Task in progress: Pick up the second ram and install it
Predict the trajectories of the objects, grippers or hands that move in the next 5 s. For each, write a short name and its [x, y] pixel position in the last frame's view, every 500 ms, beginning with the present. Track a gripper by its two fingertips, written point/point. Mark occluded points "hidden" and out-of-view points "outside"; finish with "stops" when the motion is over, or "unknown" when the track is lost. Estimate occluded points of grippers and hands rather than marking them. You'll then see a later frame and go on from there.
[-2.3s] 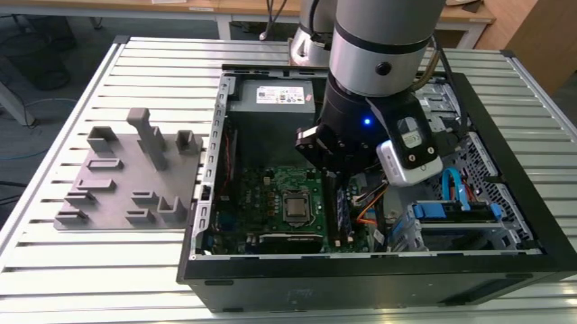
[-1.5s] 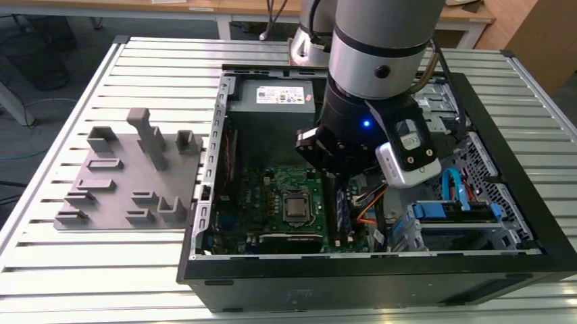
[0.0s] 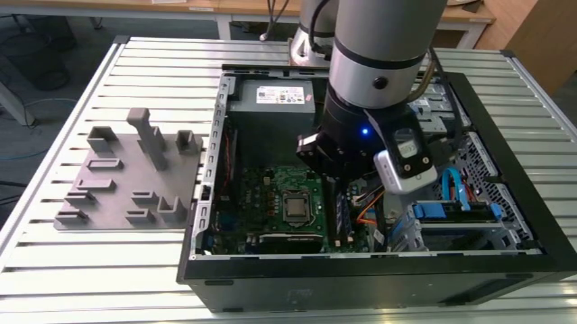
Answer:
gripper: [341, 190]/[338, 190] [340, 192]/[338, 192] [342, 194]/[339, 194] [344, 195]/[341, 195] [345, 197]/[343, 197] stops

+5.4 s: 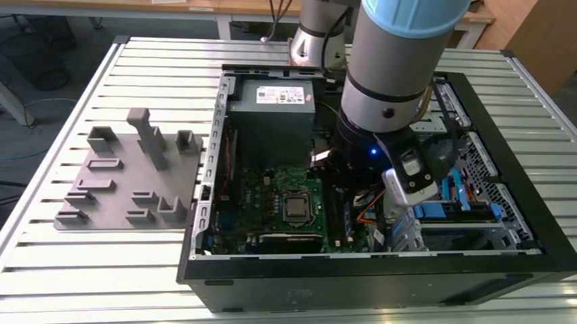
gripper: [348, 199]/[345, 199] [348, 200]/[345, 200] [342, 199]/[340, 199] [340, 201]/[338, 201] stops

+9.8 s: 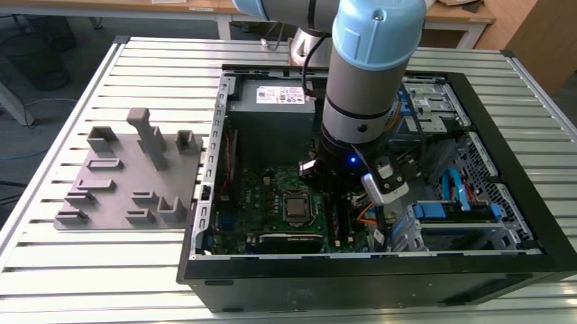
gripper: [334, 201]/[332, 201] [334, 201]/[332, 201] [334, 200]/[332, 200] [334, 201]/[331, 201] [333, 202]/[331, 202] [333, 202]/[331, 202] [333, 202]/[331, 202] [335, 201]/[329, 201] [337, 195]/[331, 195] [337, 187]/[335, 188] [337, 183]/[337, 183]

